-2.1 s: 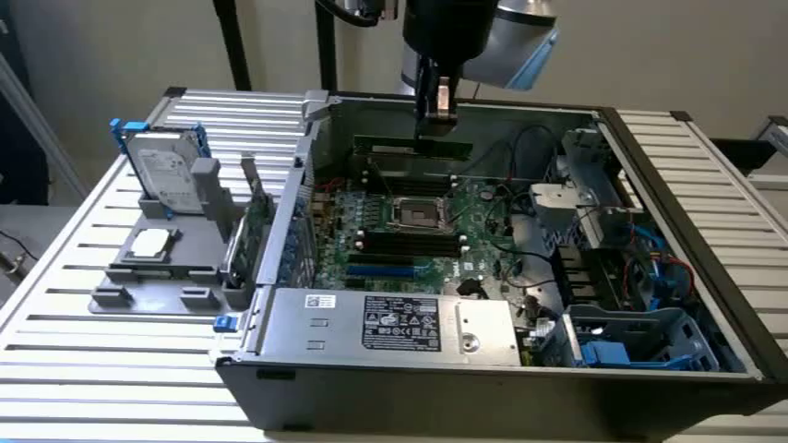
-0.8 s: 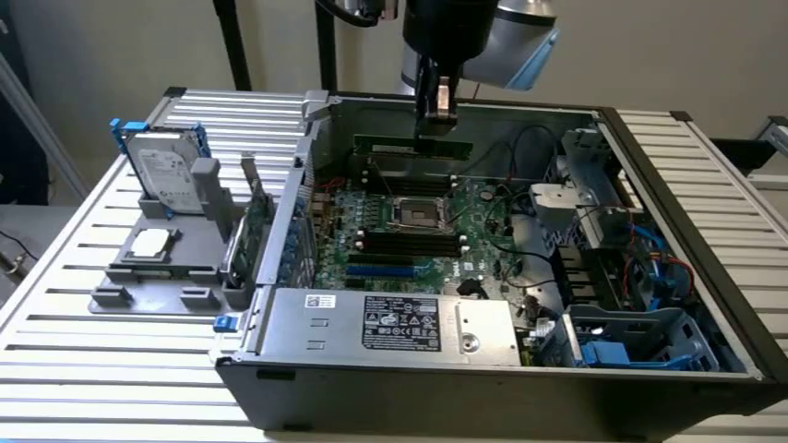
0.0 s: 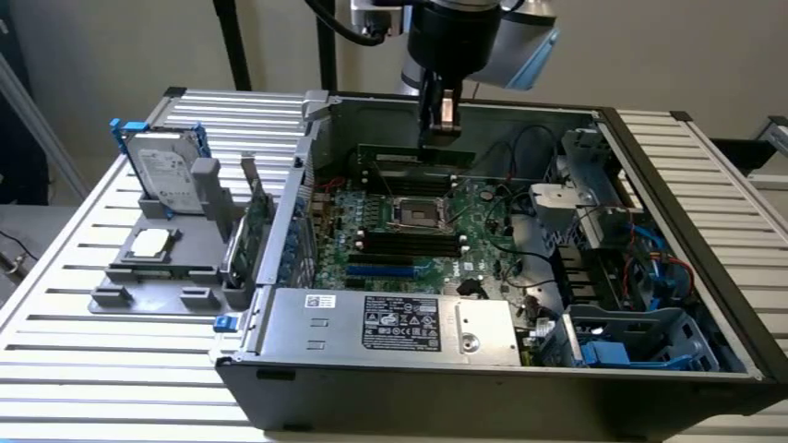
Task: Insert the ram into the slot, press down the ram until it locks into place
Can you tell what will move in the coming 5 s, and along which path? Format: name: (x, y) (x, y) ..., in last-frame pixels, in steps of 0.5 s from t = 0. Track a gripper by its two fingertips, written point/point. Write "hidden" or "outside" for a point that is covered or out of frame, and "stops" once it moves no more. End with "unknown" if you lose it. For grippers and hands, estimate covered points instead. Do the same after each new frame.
green RAM stick: (416, 156) (419, 165) (422, 172) (422, 180) (421, 188) (420, 194) (419, 201) (418, 207) (417, 212) (415, 218) (414, 223)
black robot gripper: (427, 156)/(427, 151) (432, 165)/(432, 160) (435, 172)/(435, 167) (434, 180)/(434, 175) (433, 188)/(433, 183) (432, 194)/(432, 190) (431, 201)/(431, 196) (429, 207)/(429, 202) (428, 212)/(428, 207) (427, 218)/(427, 213) (425, 223)/(425, 218)

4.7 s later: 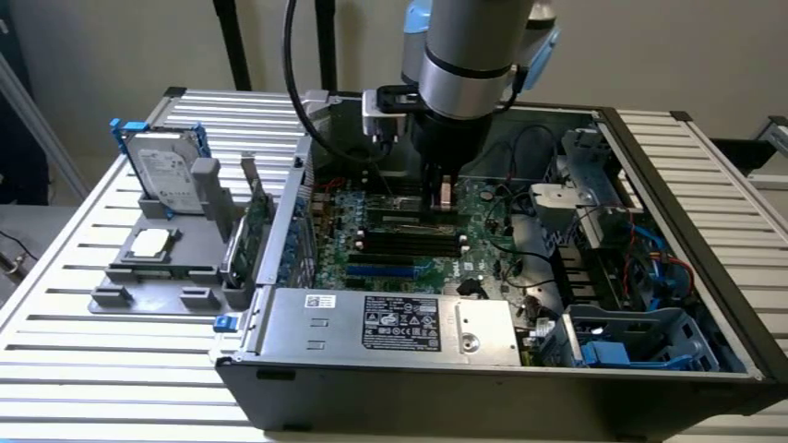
green RAM stick: (415, 220) (414, 225) (413, 230) (411, 235) stops
black robot gripper: (426, 220)/(426, 215) (424, 225)/(424, 220) (423, 230)/(423, 225) (421, 235)/(421, 230) (420, 241)/(420, 236) stops

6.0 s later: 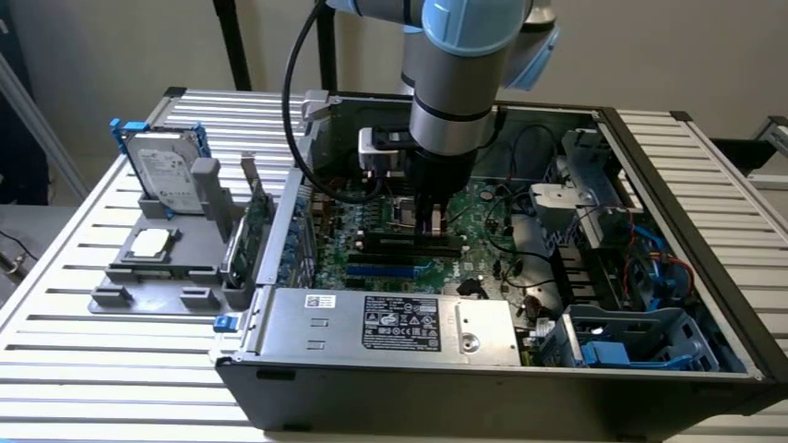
black robot gripper: (419, 242)/(419, 237) (419, 242)/(419, 237) (419, 243)/(419, 238) (419, 244)/(419, 239) (419, 245)/(419, 240) (419, 249)/(419, 235) (419, 239)/(419, 223) stops

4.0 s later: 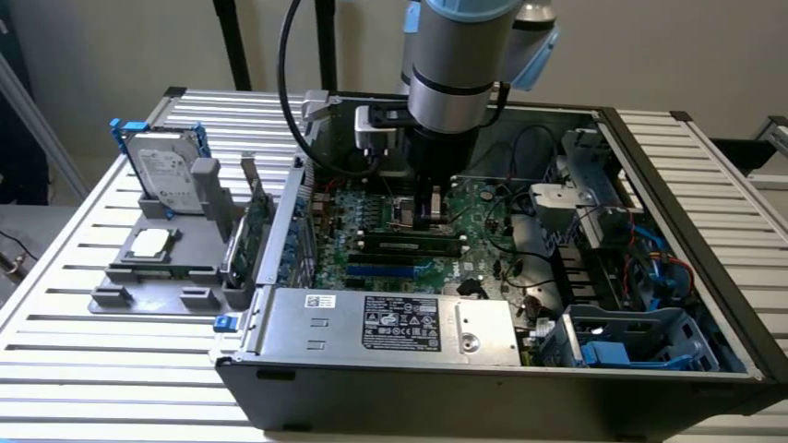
black robot gripper: (419, 229)/(419, 220) (419, 228)/(419, 221) (419, 227)/(419, 222) (418, 227)/(418, 223) (417, 229)/(417, 226) (416, 232)/(416, 228) (416, 234)/(416, 230) (415, 236)/(415, 233) (414, 238)/(414, 235) (414, 240)/(414, 236) (415, 232)/(415, 228)

